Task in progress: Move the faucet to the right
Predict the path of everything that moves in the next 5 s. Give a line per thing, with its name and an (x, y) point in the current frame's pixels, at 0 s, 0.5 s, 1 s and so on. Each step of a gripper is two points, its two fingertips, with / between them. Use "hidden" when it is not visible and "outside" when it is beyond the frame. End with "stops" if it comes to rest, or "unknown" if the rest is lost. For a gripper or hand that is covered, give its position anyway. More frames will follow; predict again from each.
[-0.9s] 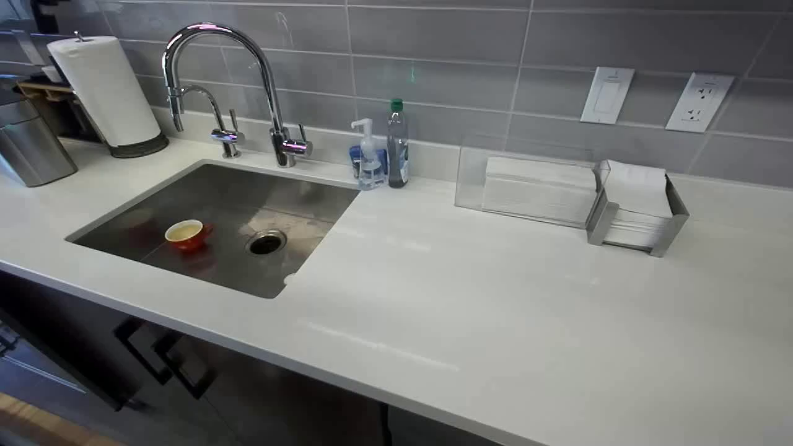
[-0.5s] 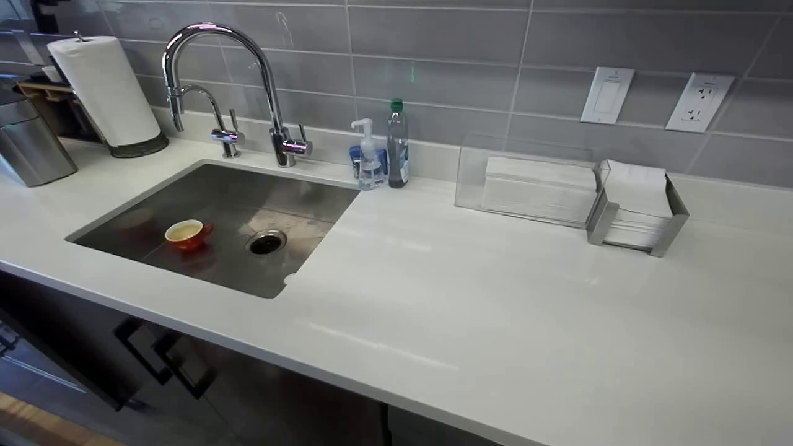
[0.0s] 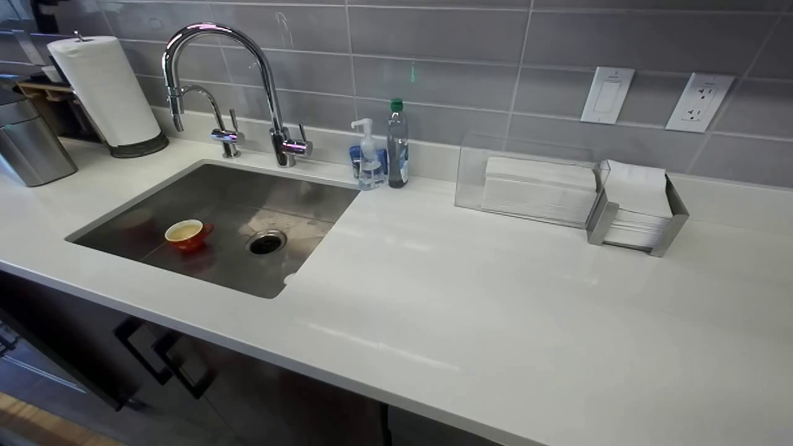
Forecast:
large chrome gooseneck faucet: (237, 87) (237, 87) (237, 87) (237, 87) (237, 87) (237, 87) (239, 87) (243, 89) (257, 92) (270, 96) (274, 98)
gripper: (51, 34)/outside (41, 35)/outside (101, 35)/(78, 26) (130, 47)/(123, 40) (143, 51)/(143, 51) (171, 60)/(171, 60) (179, 68)/(179, 68) (192, 64)/(192, 64) (218, 62)/(218, 62) (249, 64)/(249, 64) (209, 68)/(209, 68)

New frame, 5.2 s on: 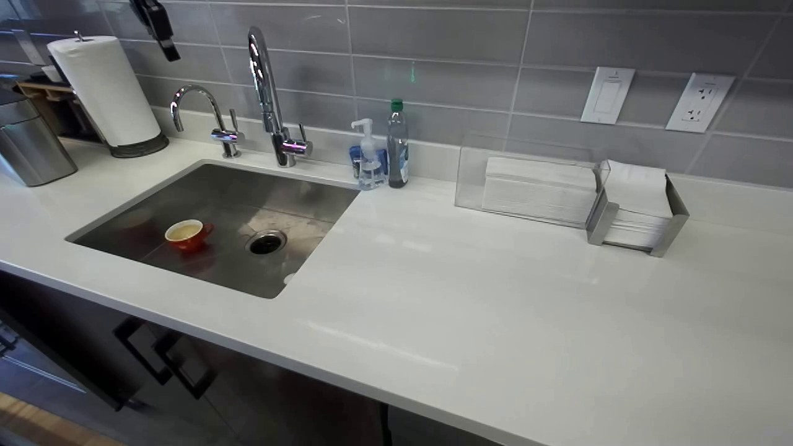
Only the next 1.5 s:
gripper: (178, 61)/(178, 61) (153, 24)/(148, 24) (167, 4)/(139, 9) (191, 1)/(142, 9)

